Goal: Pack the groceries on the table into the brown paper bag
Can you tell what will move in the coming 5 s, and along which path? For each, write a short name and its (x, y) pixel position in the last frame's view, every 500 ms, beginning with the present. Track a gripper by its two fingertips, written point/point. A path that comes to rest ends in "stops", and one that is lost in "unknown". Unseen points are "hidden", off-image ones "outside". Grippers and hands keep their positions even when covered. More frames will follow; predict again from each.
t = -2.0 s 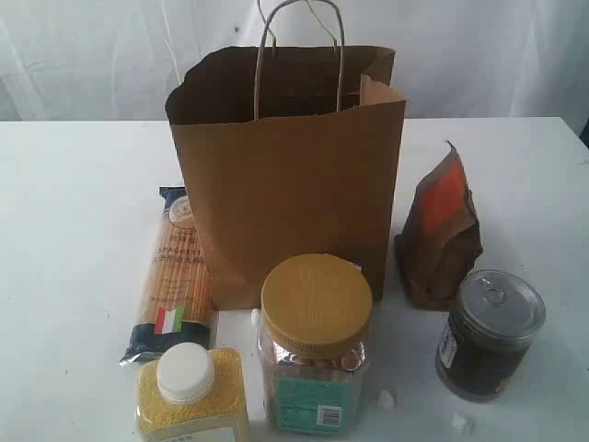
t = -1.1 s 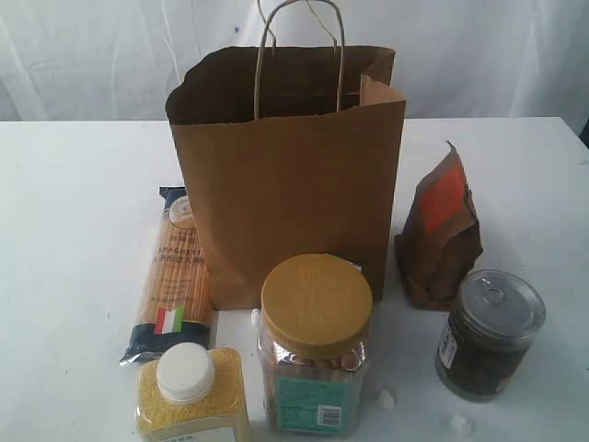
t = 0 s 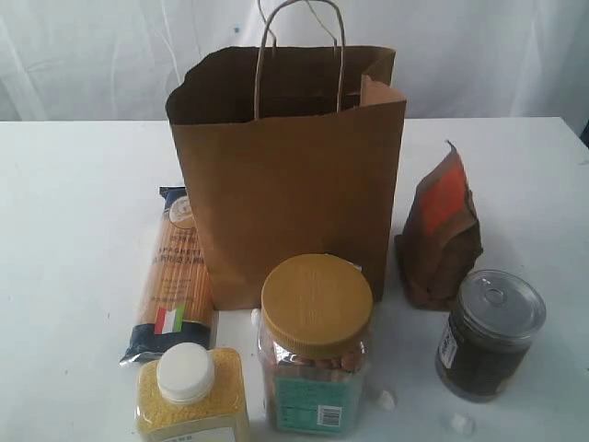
dark can with silver lid: (490, 335) (490, 335) (490, 335) (490, 335) (490, 335) (490, 335) (490, 335) (501, 279) (470, 85) (365, 8) (312, 36)
robot's right gripper: outside outside (529, 247)/(539, 246) (456, 264)/(519, 253) (444, 298)/(507, 260) (444, 323)/(507, 291) (446, 322)/(506, 294) (451, 280)/(516, 253) (497, 11)/(584, 6) outside outside

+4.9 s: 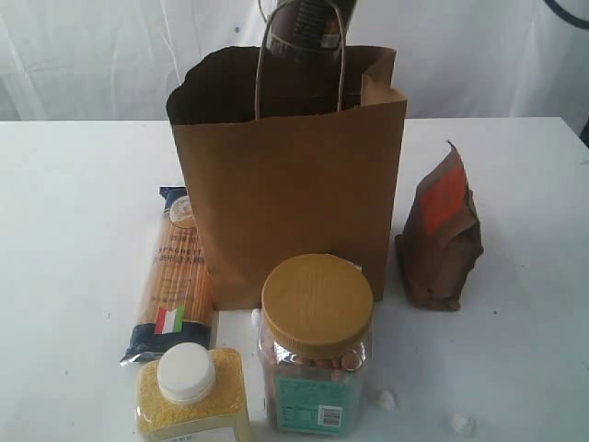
dark can with silver lid: (308, 33) (327, 49) (337, 78) (334, 110) (333, 116) (334, 118) hidden hidden hidden hidden hidden
brown paper bag with handles: (288, 173) (292, 174) (297, 174) (302, 174) (303, 174) (303, 172) (308, 173) (306, 171) stops
robot's right gripper: outside outside outside (283, 51)/(341, 38) (282, 54)/(341, 41) (287, 69)/(344, 53) (283, 45)/(346, 34) outside outside outside (577, 313)/(577, 313)

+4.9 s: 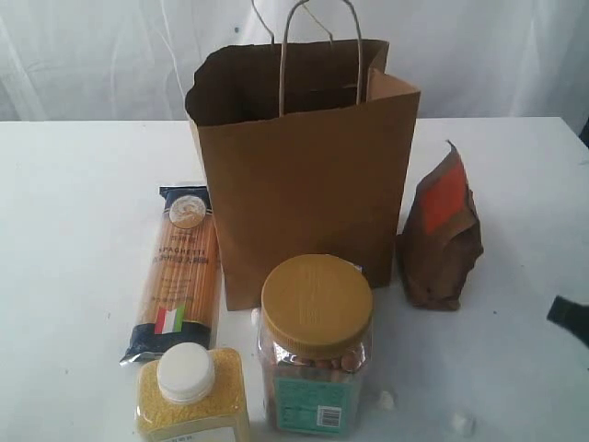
robot's left gripper: outside outside outside outside outside outside outside outside outside (146, 134)/(149, 140) outside/(0, 142)
robot's right gripper: (587, 314)/(587, 314) outside outside outside outside outside stops

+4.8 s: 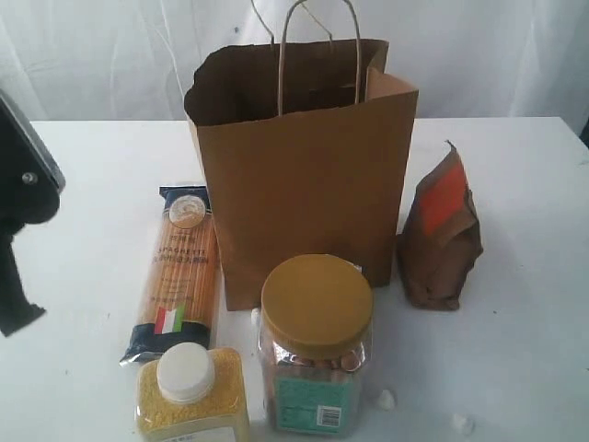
yellow millet bottle with white cap: (191, 399) (191, 399) (191, 399) (191, 399) (191, 396) (190, 390) (167, 327) (118, 179) (101, 29) (119, 12) (231, 6)
robot's left gripper: (70, 157)/(74, 161) (127, 300)/(127, 308) (194, 222)/(198, 386) (235, 246)/(254, 385) (232, 256)/(256, 383) (217, 289)/(239, 371) (188, 258)/(212, 333) outside/(87, 81) outside stops

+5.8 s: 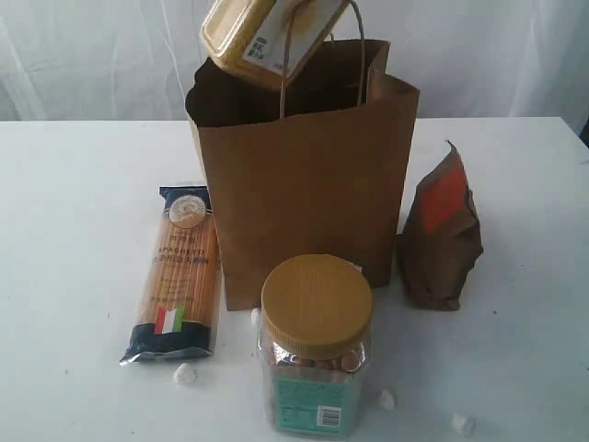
yellow millet bottle with white cap: (274, 31) (272, 54) (270, 75) (279, 83) (274, 85) hidden hidden hidden hidden hidden hidden

